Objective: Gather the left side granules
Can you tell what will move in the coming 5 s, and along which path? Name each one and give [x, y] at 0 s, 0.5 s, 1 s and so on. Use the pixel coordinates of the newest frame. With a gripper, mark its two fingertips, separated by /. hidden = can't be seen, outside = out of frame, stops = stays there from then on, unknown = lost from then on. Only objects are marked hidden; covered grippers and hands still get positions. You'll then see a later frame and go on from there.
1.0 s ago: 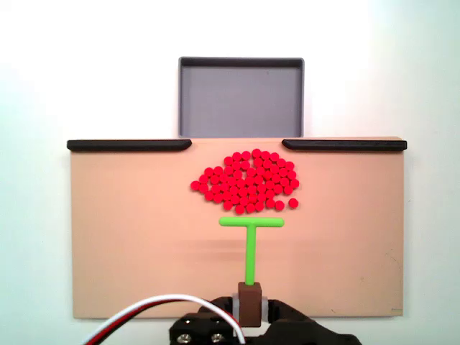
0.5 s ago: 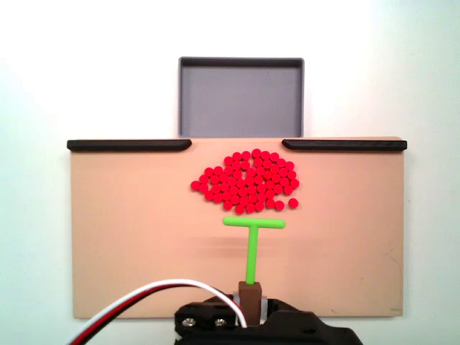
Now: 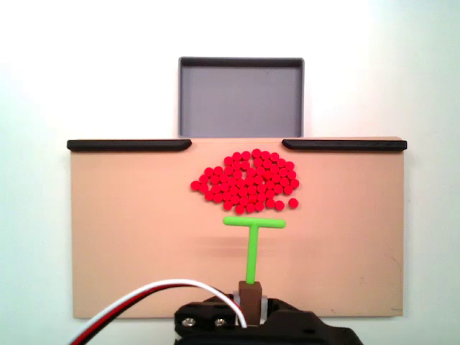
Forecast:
green T-shaped pusher with brown handle: [252, 268] [252, 268] [252, 267] [243, 266] [214, 272] [183, 276] [164, 241] [141, 208] [137, 197] [144, 199] [157, 196]
black robot gripper: [236, 302]/[265, 305] [236, 302]/[265, 305] [236, 301]/[266, 305] [226, 300]/[254, 305] [185, 296]/[208, 313] [149, 291]/[165, 313] [127, 244]/[135, 266] [106, 208]/[112, 229] [103, 193]/[108, 214] [113, 195]/[117, 215] [128, 191]/[131, 210]

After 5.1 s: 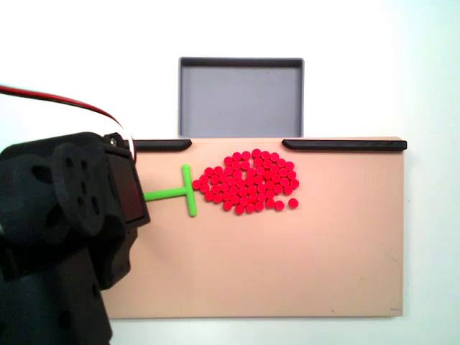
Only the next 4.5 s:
pile of red granules: [249, 182] [251, 182] [255, 181] [258, 180] stops
green T-shaped pusher with brown handle: [160, 195] [175, 191] [189, 188] [201, 186] [204, 191] [204, 229] [205, 266] [226, 275] [248, 271] [247, 272]
black robot gripper: [131, 190]/[134, 208] [149, 186]/[152, 204] [165, 183]/[168, 201] [178, 180]/[181, 198] [181, 189]/[186, 206] [183, 242]/[199, 254] [185, 296]/[212, 301] [210, 311]/[241, 312] [234, 306]/[265, 306] [232, 308]/[263, 309]

